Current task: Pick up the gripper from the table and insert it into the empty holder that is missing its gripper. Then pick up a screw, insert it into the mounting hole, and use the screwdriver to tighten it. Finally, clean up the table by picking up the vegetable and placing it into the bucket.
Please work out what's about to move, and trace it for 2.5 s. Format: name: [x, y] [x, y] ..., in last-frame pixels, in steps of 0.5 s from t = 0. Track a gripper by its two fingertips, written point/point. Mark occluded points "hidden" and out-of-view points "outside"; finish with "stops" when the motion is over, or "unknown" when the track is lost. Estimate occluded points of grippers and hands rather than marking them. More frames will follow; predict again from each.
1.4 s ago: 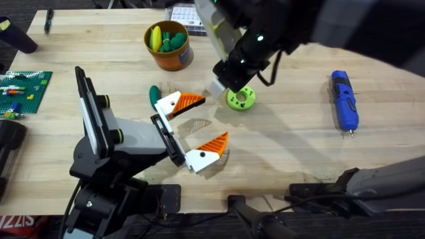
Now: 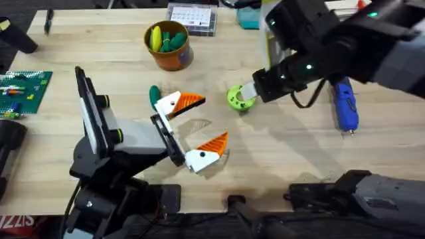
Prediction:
right gripper: [244, 95]/[258, 81] [232, 109]/[244, 93] [232, 112]/[243, 94] [235, 110]/[242, 95] [238, 106]/[243, 93] [239, 104]/[244, 92]

